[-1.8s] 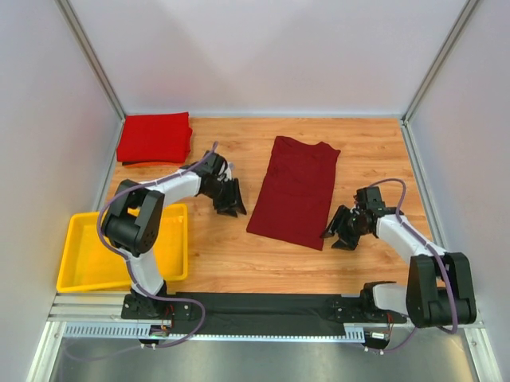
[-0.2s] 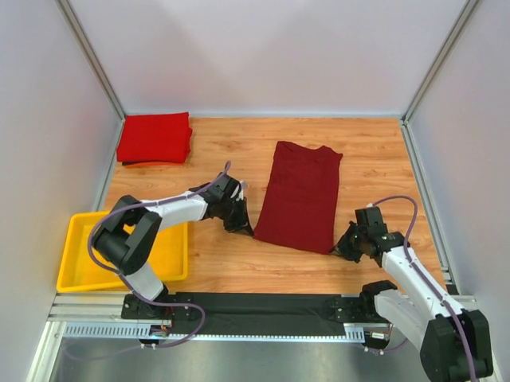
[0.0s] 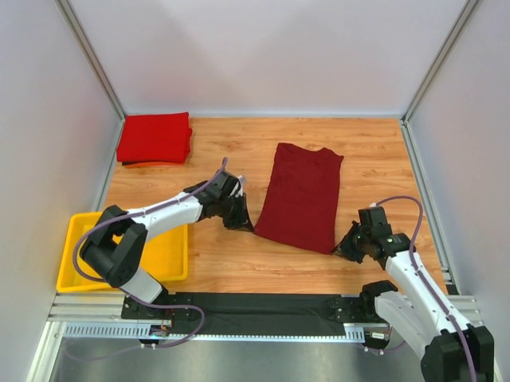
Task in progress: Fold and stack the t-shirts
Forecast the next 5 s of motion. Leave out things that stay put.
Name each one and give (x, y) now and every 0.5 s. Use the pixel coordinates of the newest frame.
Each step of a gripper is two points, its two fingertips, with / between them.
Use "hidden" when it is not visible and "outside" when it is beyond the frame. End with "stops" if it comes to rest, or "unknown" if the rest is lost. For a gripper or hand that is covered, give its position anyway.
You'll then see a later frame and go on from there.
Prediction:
dark red t-shirt: (301, 199) (304, 186) (304, 178) (307, 171) (308, 167) (308, 162) stops
robot's left gripper: (253, 230)/(253, 230) (259, 197)/(259, 197) (268, 159)/(268, 159) (277, 136)/(277, 136) (282, 132)/(282, 132) (279, 121)/(283, 118) (263, 134)/(270, 131) (264, 164)/(271, 163) (266, 170)/(272, 169) (271, 171)/(271, 171) (259, 188)/(263, 187)
robot's right gripper: (333, 251)/(333, 251) (339, 227)/(339, 227) (346, 191)/(346, 191) (351, 163)/(351, 163) (347, 150)/(347, 150) (348, 140)/(348, 140) (348, 144)/(355, 152) (338, 153)/(348, 161) (344, 160)/(346, 162) (340, 153)/(345, 160) (337, 176)/(345, 184)

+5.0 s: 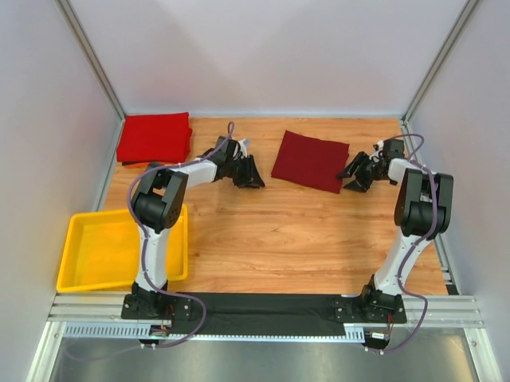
dark red t-shirt: (311, 161) (311, 161) (304, 167) (281, 183) (280, 184) (280, 184) (280, 185) (280, 185) (280, 185) (280, 185) (259, 172)
robot's left gripper: (260, 186)/(264, 185) (273, 174)/(277, 174) (268, 191)/(268, 191) (244, 208)/(252, 206) (242, 184)/(249, 181) (241, 177)/(249, 174) (245, 191)/(253, 188) (245, 191)/(253, 187) (245, 191)/(251, 188) (251, 188)/(251, 188) (236, 163)/(236, 163)
robot's right gripper: (337, 177)/(345, 186) (337, 185)/(346, 194) (337, 192)/(346, 200) (316, 198)/(329, 204) (314, 192)/(326, 197) (317, 202)/(322, 204) (313, 204)/(318, 207) (314, 208)/(319, 211) (315, 205)/(321, 208) (318, 201)/(324, 204) (320, 190)/(327, 193)

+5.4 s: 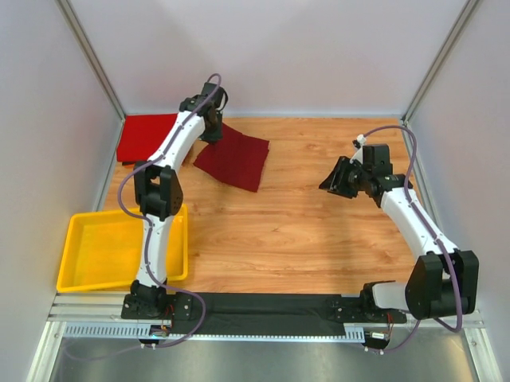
dark red t-shirt: (233, 157) (205, 132) (184, 131) (164, 129) stops
robot's left gripper: (213, 143)/(213, 143) (187, 113)/(187, 113) (135, 131)/(135, 131) (138, 125)/(138, 125) (127, 122)/(135, 120) (137, 114)/(150, 110) (209, 158)/(230, 163) (187, 146)/(208, 147) (130, 131)/(141, 123) (130, 140)/(142, 131) (126, 138)/(138, 129)
robot's right gripper: (320, 187)/(327, 190) (319, 185)/(326, 188) (318, 179)/(325, 182) (317, 184)/(325, 187) (317, 185)/(325, 188) (315, 180)/(332, 187) (327, 187)/(352, 193) (325, 191)/(349, 199) (316, 182)/(339, 190) (313, 176)/(336, 183) (313, 176)/(336, 183)

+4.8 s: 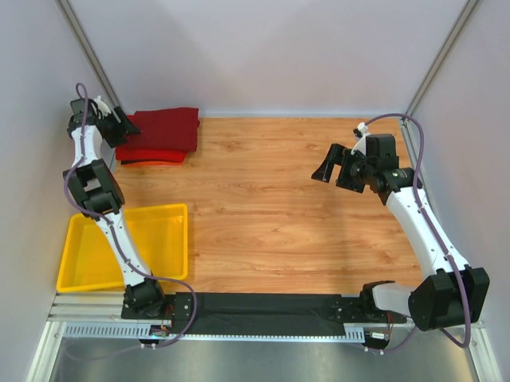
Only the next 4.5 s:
robot's left gripper: (128, 140)/(140, 131) (130, 136)/(139, 129) (139, 136)/(139, 136) (135, 116)/(135, 116) (121, 136)/(126, 133) (105, 134)/(116, 128) (188, 143)/(197, 140) (233, 180)/(250, 186) (228, 173)/(245, 182) (227, 174)/(244, 182)
robot's right gripper: (313, 176)/(336, 183) (313, 176)/(336, 183) (313, 176)/(336, 183) (313, 177)/(335, 184) (312, 177)/(335, 184) (311, 177)/(334, 184) (316, 178)/(340, 184) (327, 182)/(353, 189) (331, 189)/(356, 197) (331, 189)/(356, 196)

